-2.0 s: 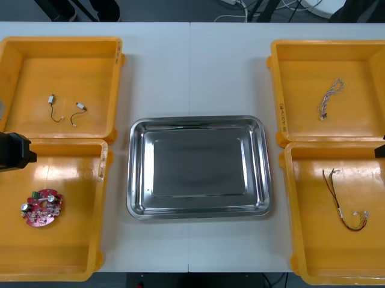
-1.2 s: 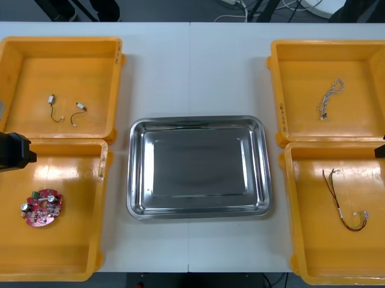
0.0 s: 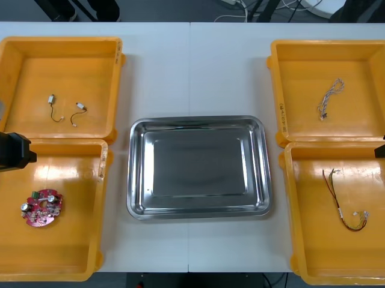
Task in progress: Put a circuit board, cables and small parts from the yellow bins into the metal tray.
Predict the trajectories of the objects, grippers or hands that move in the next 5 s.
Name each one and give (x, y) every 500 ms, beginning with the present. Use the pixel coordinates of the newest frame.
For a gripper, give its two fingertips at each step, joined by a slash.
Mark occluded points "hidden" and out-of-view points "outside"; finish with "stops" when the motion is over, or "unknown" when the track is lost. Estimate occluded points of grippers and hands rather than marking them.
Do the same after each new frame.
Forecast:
robot's left gripper: (35, 159)/(12, 162) (35, 159)/(12, 162) (35, 159)/(12, 162) (35, 159)/(12, 162) (35, 159)/(12, 162) (35, 159)/(12, 162) (35, 159)/(12, 162) (33, 159)/(11, 163) (22, 170)/(1, 170) (34, 177)/(16, 175) (35, 183)/(17, 182)
robot's right gripper: (376, 155)/outside (376, 155)/outside (376, 155)/outside (376, 155)/outside (376, 155)/outside (376, 155)/outside (377, 154)/outside (382, 150)/outside (371, 165)/outside (349, 183)/(370, 181) (332, 198)/(353, 196)

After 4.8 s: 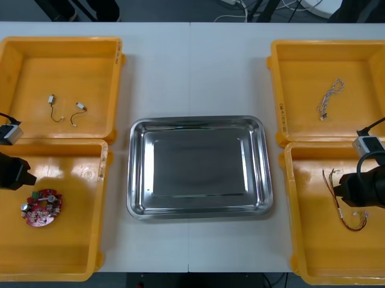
red round circuit board: (42, 208) (42, 208) (42, 208) (42, 208) (42, 208) (40, 209) (40, 204) (39, 195) (38, 178) (69, 178) (109, 181)
red, black and yellow wire harness: (345, 203) (345, 203) (345, 203) (345, 203) (345, 203) (345, 203) (343, 202) (342, 202) (342, 202) (349, 191) (358, 178)
robot's left gripper: (35, 182)/(16, 180) (33, 187)/(14, 185) (41, 190)/(22, 189) (42, 191)/(24, 190) (44, 191)/(26, 190) (39, 194)/(35, 194) (39, 194)/(35, 194) (40, 172)/(37, 172) (30, 162)/(26, 163) (57, 137)/(53, 138) (102, 130)/(99, 131)
robot's right gripper: (336, 191)/(356, 190) (327, 201)/(347, 199) (329, 208)/(348, 206) (325, 214)/(344, 212) (324, 215)/(343, 213) (324, 217)/(343, 215) (328, 216)/(340, 215) (335, 215)/(335, 215) (335, 215)/(336, 215) (329, 214)/(329, 214) (354, 202)/(355, 202)

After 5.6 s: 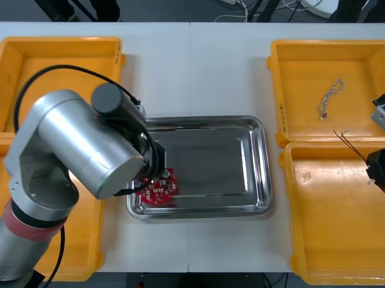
red round circuit board: (156, 185) (169, 188) (173, 183) (170, 187) (167, 190) stops
red, black and yellow wire harness: (368, 162) (345, 147) (315, 145) (307, 145) (306, 145) (304, 146) (302, 149) (265, 166) (240, 176) (231, 180) (226, 184)
robot's left gripper: (147, 162)/(144, 162) (163, 167)/(159, 168) (167, 165)/(163, 165) (161, 168)/(158, 168) (159, 172)/(156, 172) (167, 171)/(148, 173) (173, 157)/(153, 159) (150, 136)/(129, 141) (106, 104)/(86, 113) (76, 85)/(57, 96) (66, 79)/(48, 90)
robot's right gripper: (370, 175)/(370, 175) (350, 155)/(351, 155) (317, 159)/(317, 158) (312, 157)/(312, 157) (312, 156)/(312, 156) (311, 158)/(311, 158) (306, 161)/(307, 161) (272, 182)/(273, 182) (241, 186)/(241, 185) (240, 185)/(240, 185) (237, 189)/(237, 189)

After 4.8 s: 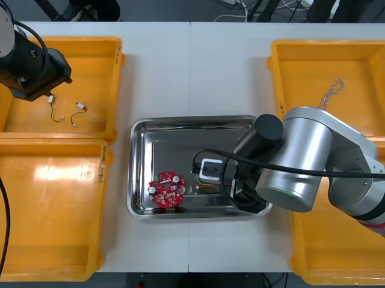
small silver part with short wire: (55, 109) (55, 109) (55, 109) (55, 109) (55, 109) (56, 108) (57, 105) (51, 93) (55, 80) (91, 97) (125, 103)
robot's left gripper: (69, 81)/(51, 92) (60, 80)/(42, 88) (53, 87)/(34, 91) (53, 96)/(35, 97) (60, 101)/(42, 102) (55, 102)/(52, 102) (56, 102)/(52, 102) (44, 86)/(40, 86) (48, 74)/(43, 75) (86, 91)/(82, 92) (118, 98)/(114, 100)
robot's right gripper: (238, 187)/(238, 187) (237, 194)/(237, 193) (237, 194)/(237, 193) (237, 201)/(239, 181) (252, 180)/(257, 160) (268, 126)/(279, 109) (308, 93)/(323, 80) (342, 77)/(361, 69) (353, 75)/(375, 74) (335, 74)/(355, 77) (330, 84)/(347, 89)

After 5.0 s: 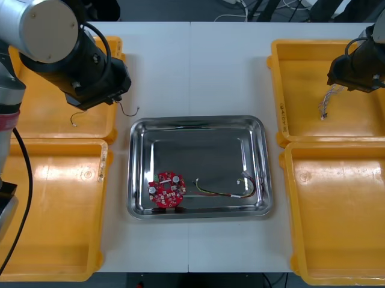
blue and white twisted cable: (331, 98) (331, 98) (331, 98) (331, 98) (330, 98) (335, 89) (347, 72) (337, 54) (298, 69) (259, 99) (239, 132)
small silver part with short wire: (125, 103) (152, 122) (160, 134) (164, 142) (164, 148) (162, 151) stops
robot's left gripper: (118, 98)/(114, 100) (145, 116)/(140, 117) (156, 129)/(152, 130) (158, 137)/(154, 139) (158, 141)/(154, 142) (156, 144)/(152, 145) (162, 143)/(145, 149) (164, 141)/(146, 147) (152, 116)/(133, 125) (128, 88)/(110, 99) (96, 76)/(79, 88)
robot's right gripper: (330, 84)/(347, 89) (324, 90)/(341, 96) (318, 100)/(334, 106) (326, 102)/(327, 103) (327, 101)/(327, 101) (333, 92)/(333, 93) (346, 82)/(347, 82) (337, 51)/(337, 51) (287, 70)/(288, 70) (264, 101)/(265, 101) (249, 140)/(249, 140)

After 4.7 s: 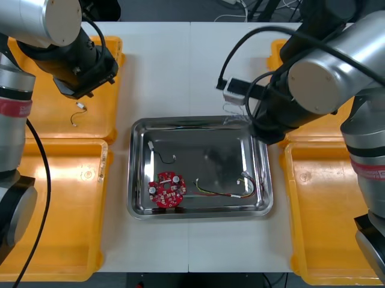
blue and white twisted cable: (248, 122) (233, 139) (226, 145) (224, 144) (222, 143) stops
small silver part with short wire: (79, 113) (79, 113) (79, 113) (79, 113) (79, 113) (78, 109) (76, 101) (75, 93) (86, 91) (105, 92) (130, 107)
robot's left gripper: (112, 82)/(93, 93) (90, 75)/(73, 87) (82, 91)/(66, 102) (82, 97)/(68, 108) (84, 99)/(70, 110) (89, 99)/(76, 111) (84, 103)/(81, 106) (83, 94)/(80, 97) (81, 72)/(77, 75) (109, 84)/(105, 86) (145, 94)/(140, 95)
robot's right gripper: (256, 123)/(256, 123) (242, 144)/(242, 143) (225, 142)/(225, 142) (224, 137)/(224, 137) (226, 143)/(226, 143) (228, 152)/(228, 135) (241, 159)/(240, 139) (252, 130)/(256, 110) (299, 109)/(316, 98) (336, 114)/(359, 111) (365, 134)/outside

